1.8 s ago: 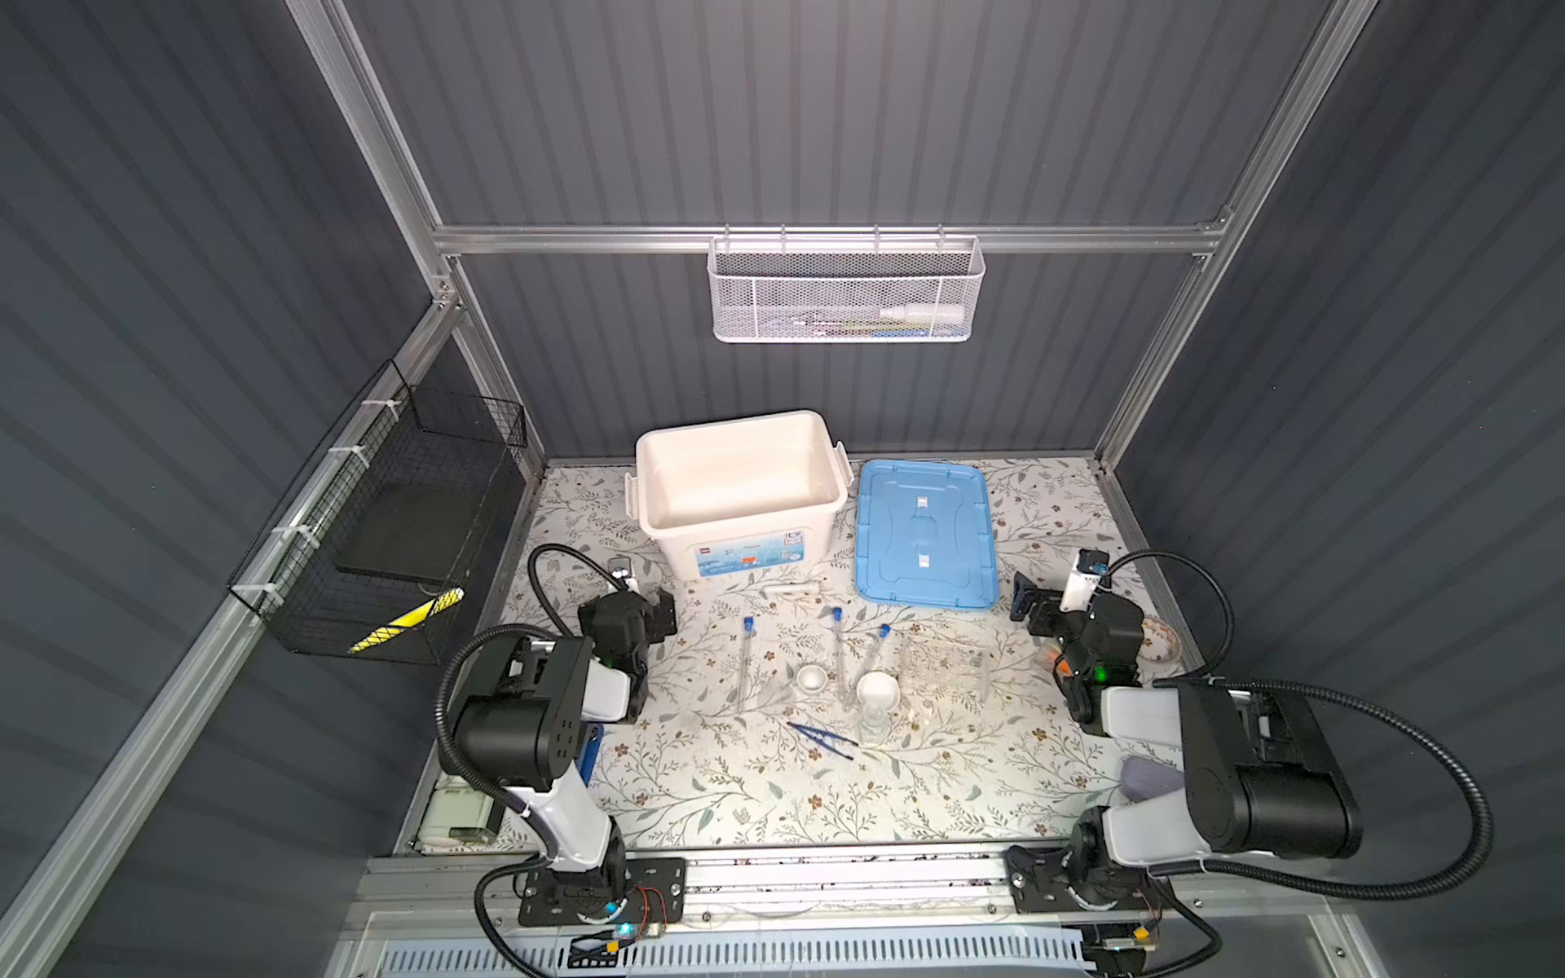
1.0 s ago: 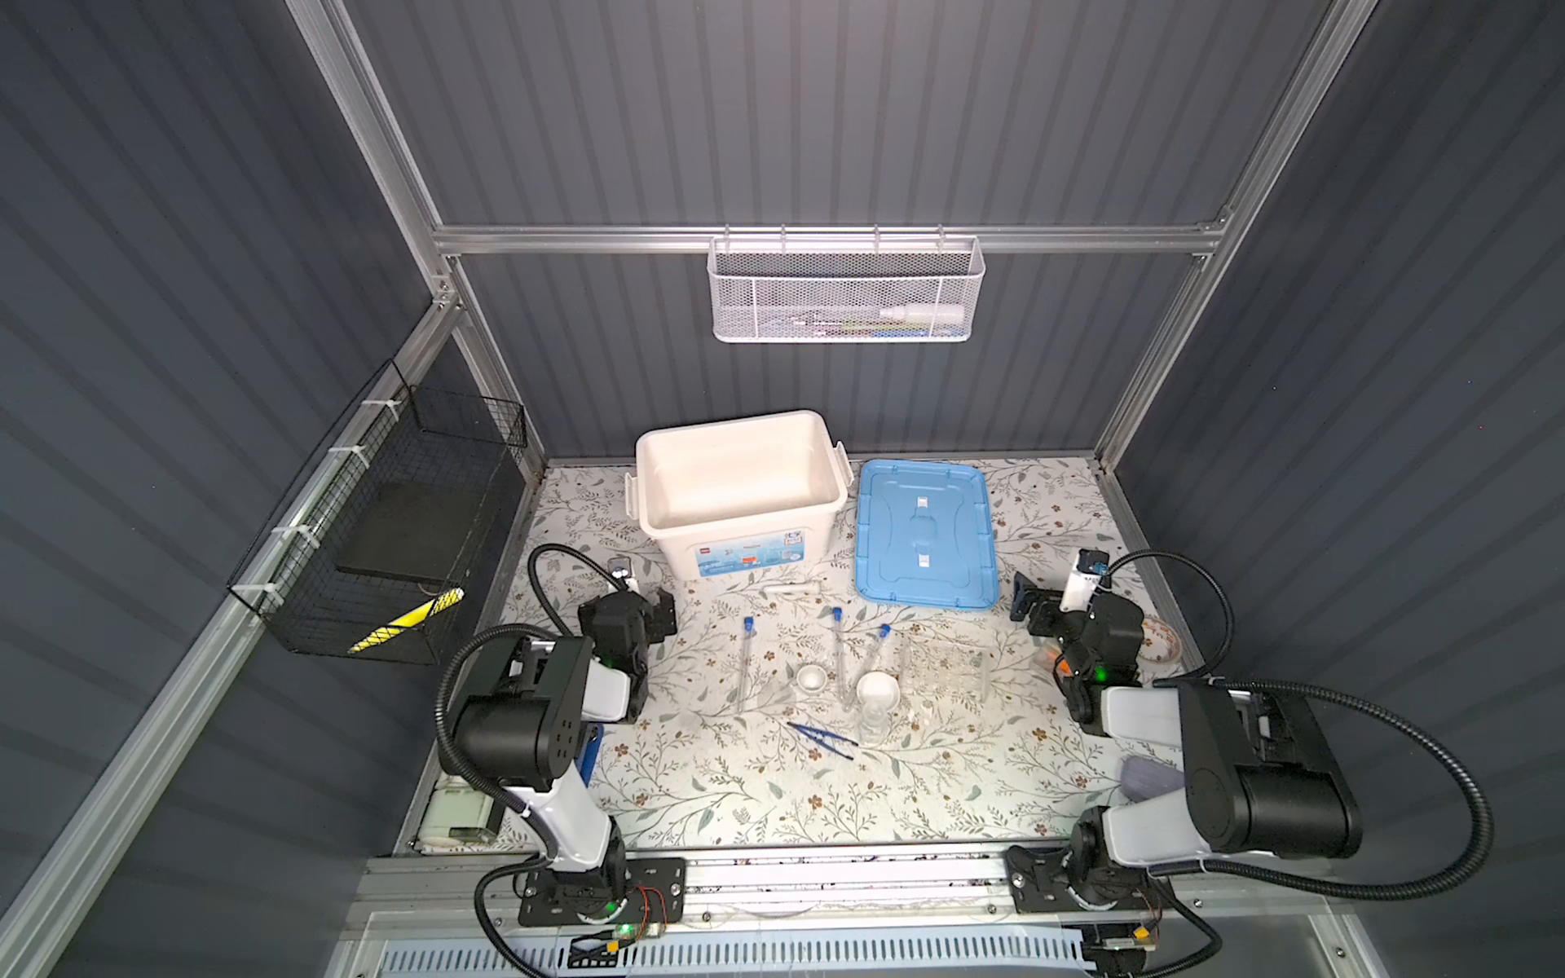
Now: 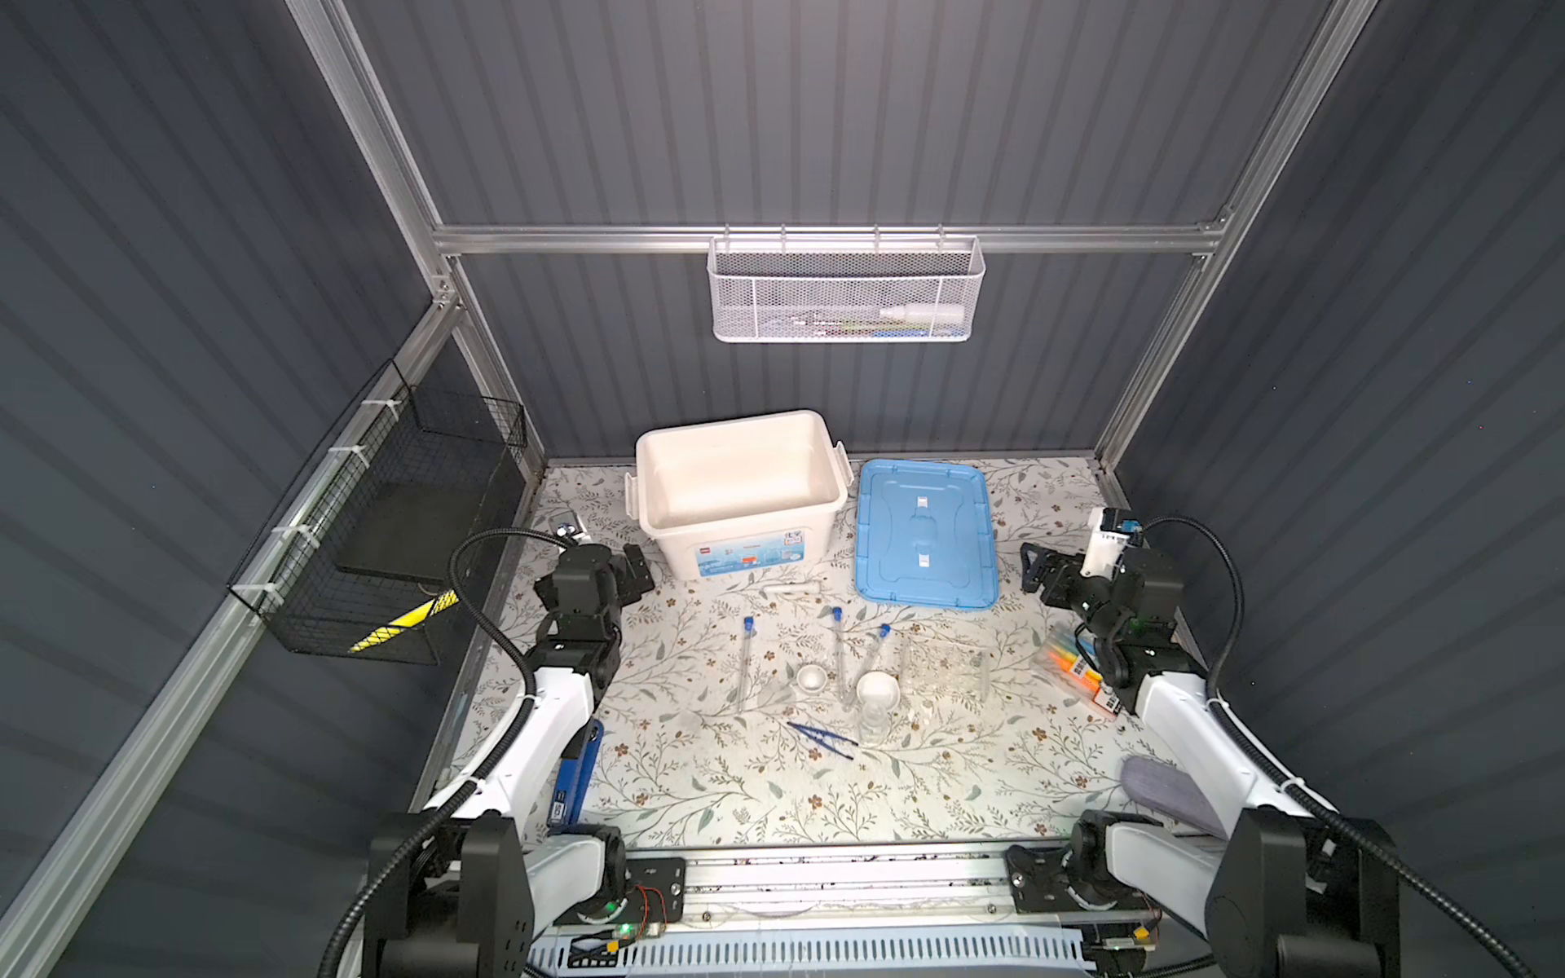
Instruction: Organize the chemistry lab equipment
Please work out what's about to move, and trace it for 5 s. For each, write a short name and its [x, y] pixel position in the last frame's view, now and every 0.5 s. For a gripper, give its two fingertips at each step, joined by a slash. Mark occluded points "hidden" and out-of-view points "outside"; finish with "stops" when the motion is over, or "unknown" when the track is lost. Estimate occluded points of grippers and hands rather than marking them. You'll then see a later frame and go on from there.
robot's left gripper: [566, 571]/[628, 549] [630, 628]/[687, 613] [677, 657]/[725, 650] [696, 671]/[734, 669] [710, 669]/[742, 669] [722, 672]/[750, 673] [717, 677]/[742, 678] [713, 681]/[736, 682] [709, 683]/[732, 683] [712, 683]/[730, 683] [724, 681]/[733, 681]
robot's right gripper: [1023, 548]/[1073, 558] [985, 580]/[1027, 587] [969, 600]/[1009, 609] [957, 603]/[993, 615] [954, 603]/[989, 617] [960, 603]/[995, 619] [961, 604]/[997, 620] [961, 608]/[998, 624] [959, 612]/[997, 629] [945, 610]/[983, 626] [941, 611]/[978, 626]

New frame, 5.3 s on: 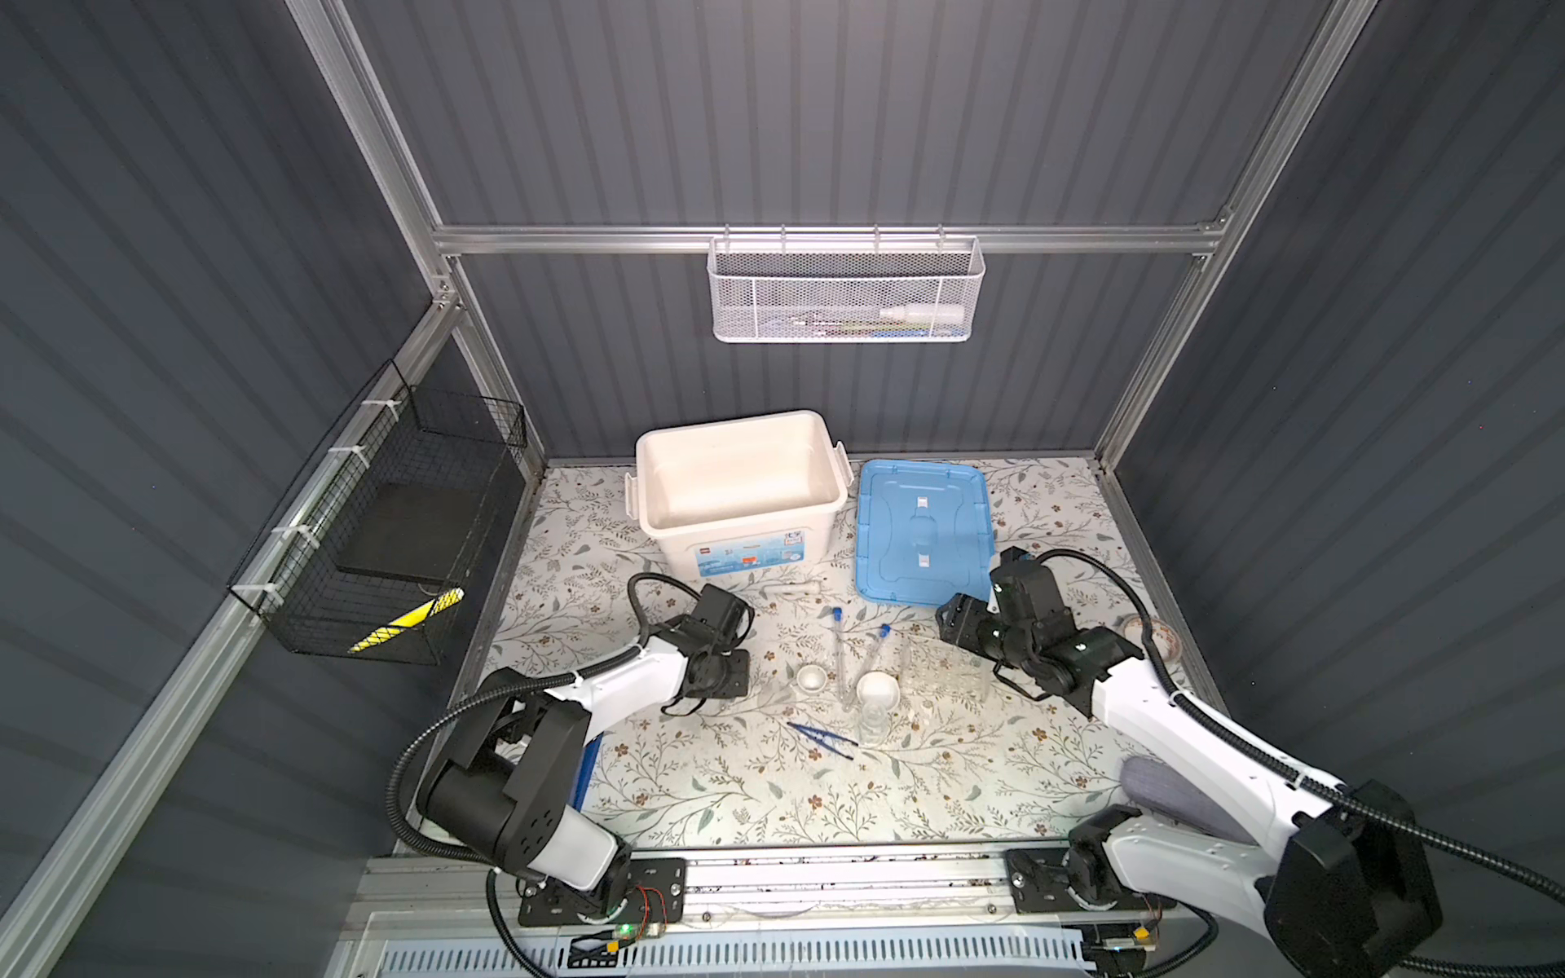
blue-capped test tube: [743, 660] [738, 641] [739, 627] [766, 600] [796, 597] [806, 606] stops
robot's left gripper: [725, 681]/[733, 681] [728, 659]/[736, 659] [734, 648]/[741, 648] [761, 621]/[769, 623] [785, 623]/[791, 626] [792, 631]/[799, 635] [796, 633]/[802, 637] [796, 633]/[802, 636] [796, 633]/[803, 636] [797, 633]/[803, 636] [783, 624]/[812, 639]
robot's right gripper: [938, 613]/[976, 628] [934, 608]/[970, 623] [921, 608]/[955, 622] [893, 592]/[924, 606] [852, 566]/[878, 581] [828, 557]/[846, 572] stops

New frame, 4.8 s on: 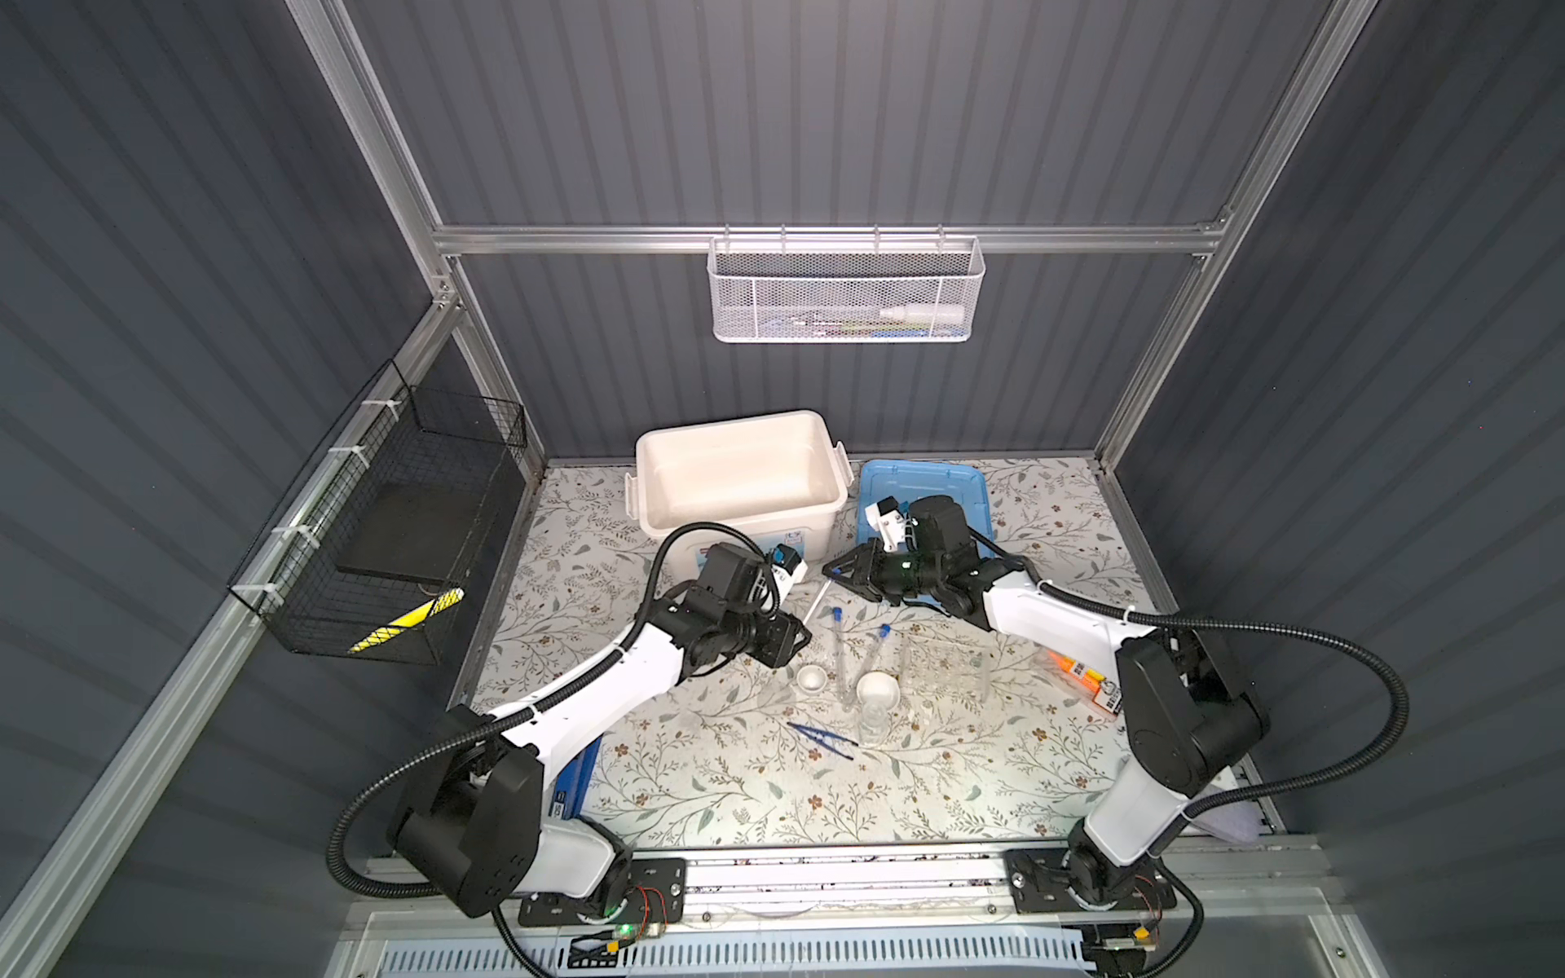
blue-capped test tube: [809, 609] [831, 597] [865, 614] [899, 632] [909, 639] [905, 641] [907, 645] [905, 646] [907, 650] stops
robot's left gripper: [788, 627]/[810, 639] [774, 606]/[814, 623] [735, 600]/[791, 606] [717, 606]/[771, 599] [719, 611]/[772, 603] [718, 618]/[771, 609] stops
robot's right gripper: [823, 572]/[828, 576] [849, 554]/[856, 557] [907, 539]/[915, 540] [923, 573]/[934, 572] [924, 571]/[935, 569] [920, 576]/[930, 574] [920, 581]/[930, 579] [919, 580]/[930, 578] [921, 587]/[931, 585] [920, 597]/[932, 595] [922, 603]/[934, 601]

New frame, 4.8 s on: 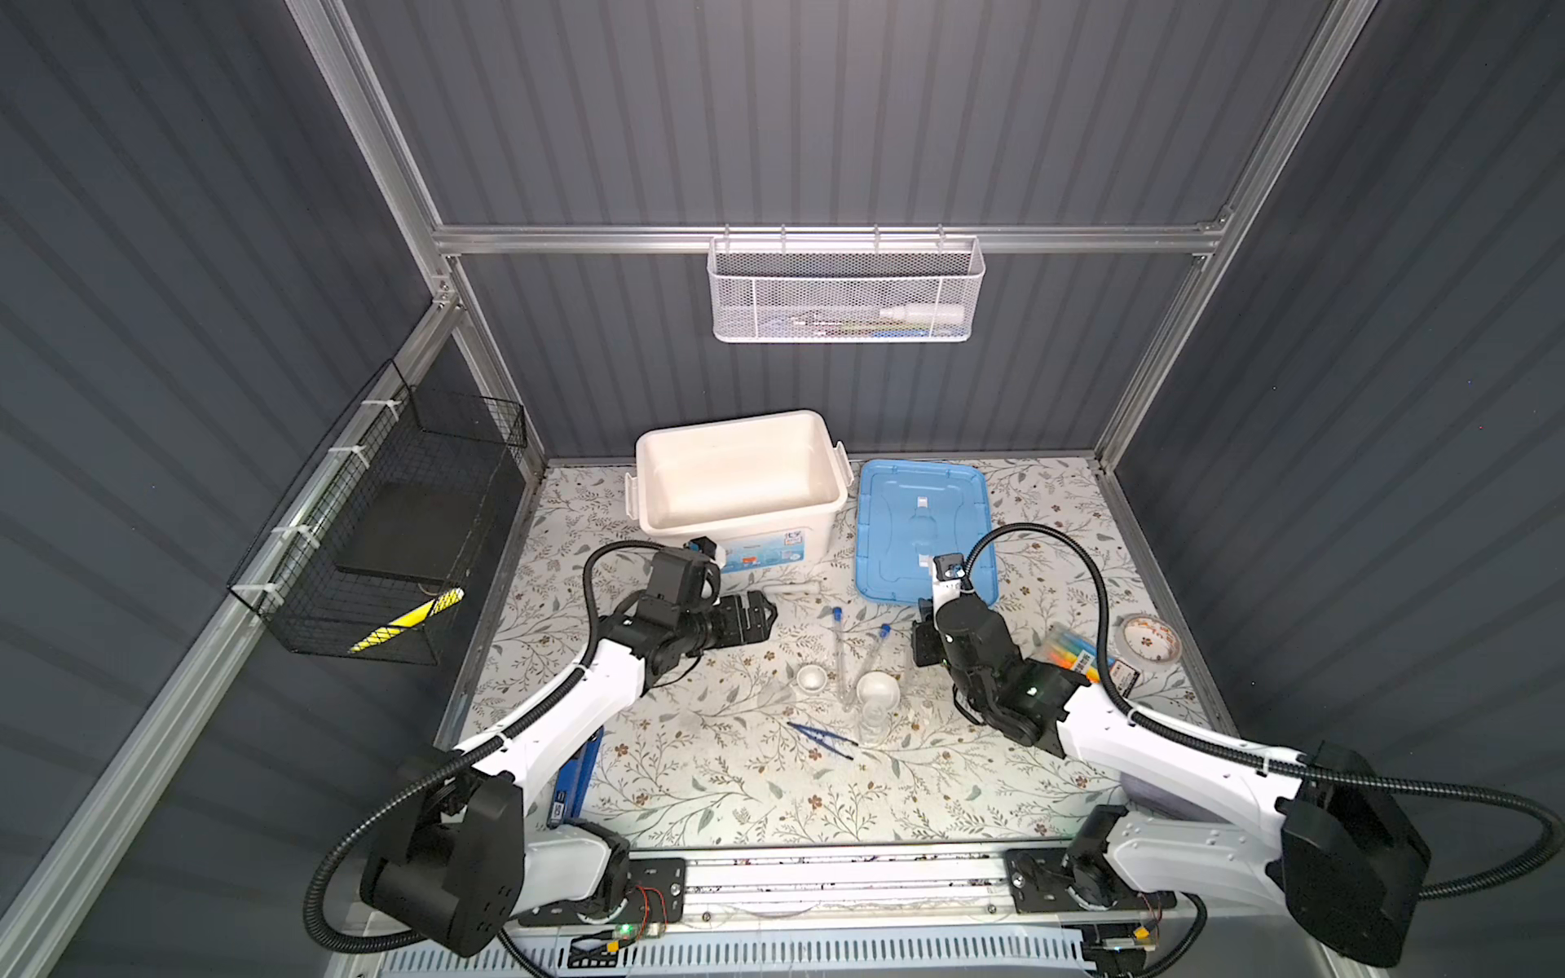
robot's left gripper: [722, 621]/[775, 613] [722, 624]/[774, 615] [732, 618]/[785, 613] [742, 610]/[795, 609] [785, 613]/[826, 618] [811, 636]/[844, 642] [827, 646]/[850, 651] [832, 650]/[849, 653] [838, 650]/[849, 652] [836, 636]/[844, 637] [826, 621]/[834, 623]
robot's right gripper: [920, 601]/[933, 599] [922, 606]/[937, 603] [921, 605]/[944, 601] [921, 600]/[960, 595] [935, 586]/[994, 586] [959, 579]/[1017, 586] [978, 583]/[1034, 595] [992, 589]/[1048, 604] stops

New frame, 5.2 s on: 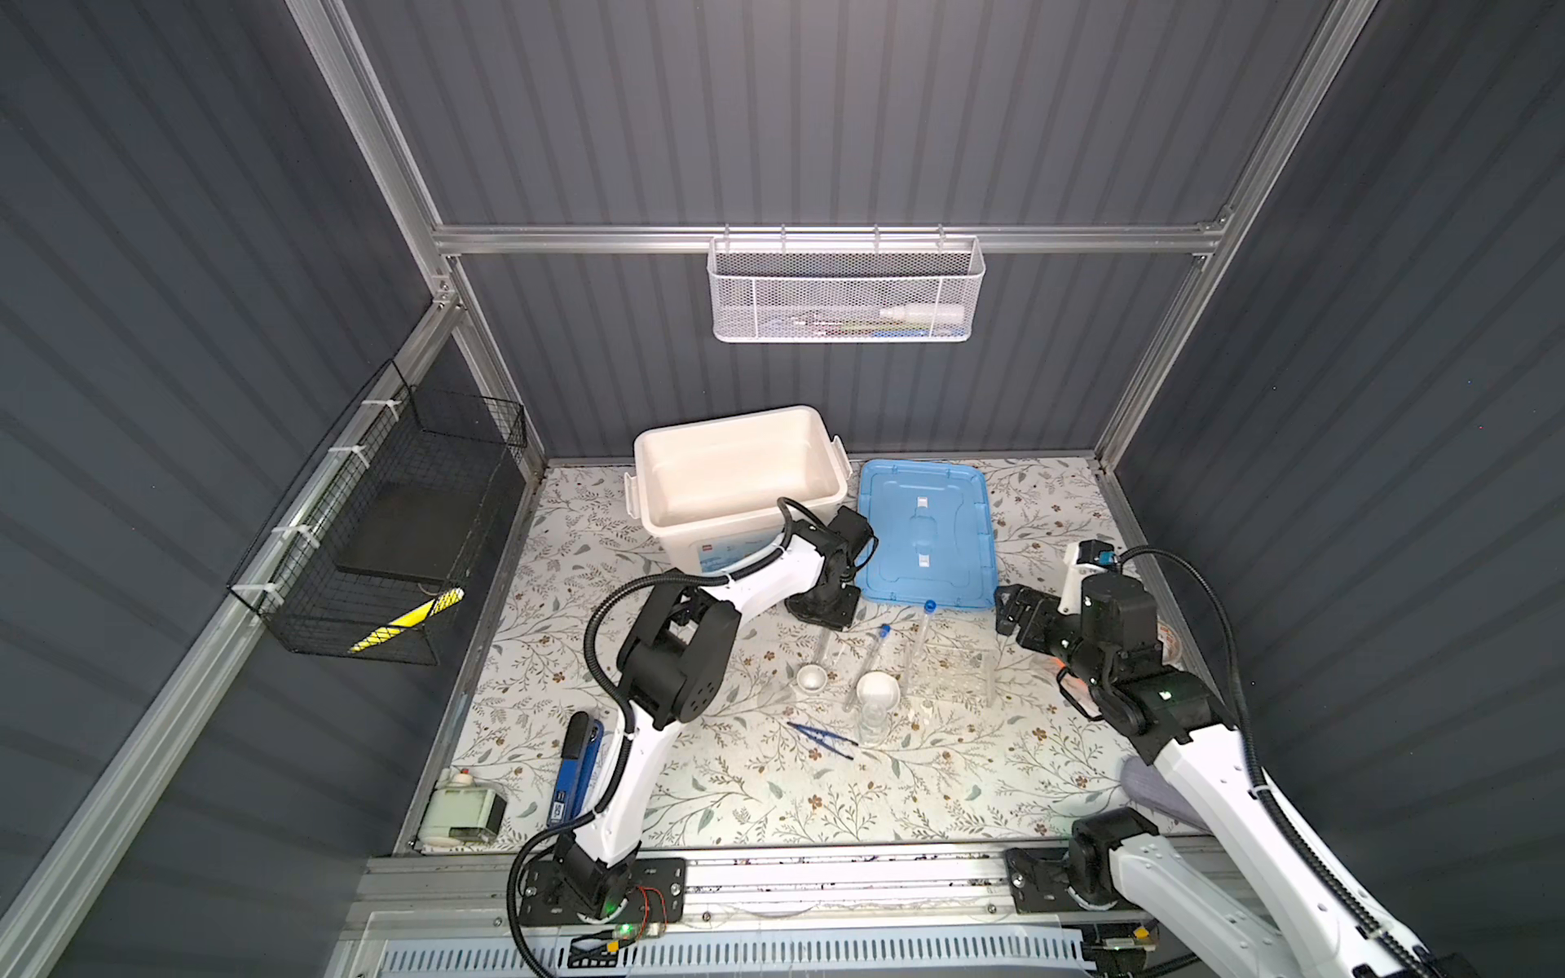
blue-capped test tube: [829, 626] [819, 631] [820, 627] [826, 610] [840, 589] [860, 574] [878, 570] [890, 570] [895, 570] [897, 570] [912, 566]
robot's left gripper: [820, 621]/[836, 625] [806, 637]/[824, 642] [817, 639]/[824, 641] [820, 631]/[827, 633] [833, 606]/[840, 608] [849, 593]/[856, 596] [864, 594]/[870, 598] [874, 596]/[880, 600] stops
robot's right gripper: [999, 591]/[1053, 608] [998, 591]/[1050, 608] [998, 593]/[1050, 611] [983, 589]/[1029, 608] [961, 562]/[991, 584] [933, 535]/[951, 555] [917, 533]/[930, 553] [913, 526]/[924, 544] [906, 531]/[915, 544] stops

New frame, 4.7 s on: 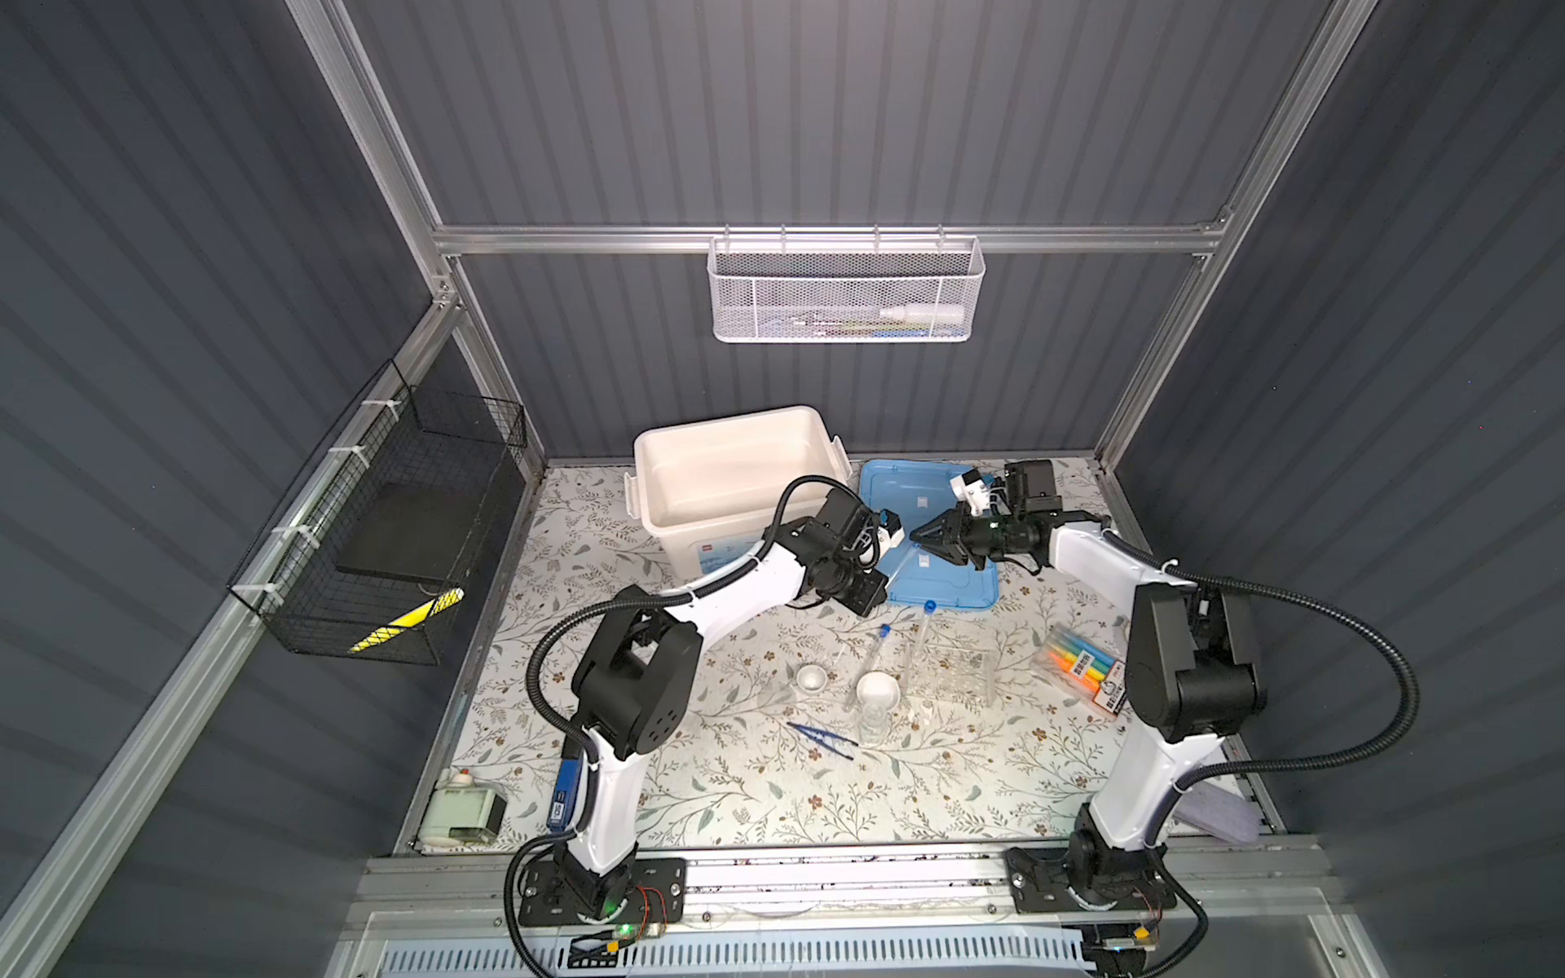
blue-capped test tube: [897, 570] [922, 563] [945, 562] [960, 588] [955, 616] [949, 630] [942, 638] [939, 643] stops
robot's left gripper: [879, 595]/[885, 599] [868, 588]/[891, 603] [856, 598]/[883, 613] [851, 611]/[879, 622] [850, 624]/[878, 634] [851, 633]/[879, 644] [843, 642]/[872, 653] stops
robot's right gripper: [910, 538]/[914, 543] [926, 534]/[931, 538] [970, 519]/[977, 523] [982, 538]/[992, 540] [977, 560]/[988, 560] [969, 578]/[981, 578] [963, 587]/[974, 587] [961, 592]/[972, 592] [959, 593]/[970, 593] stops

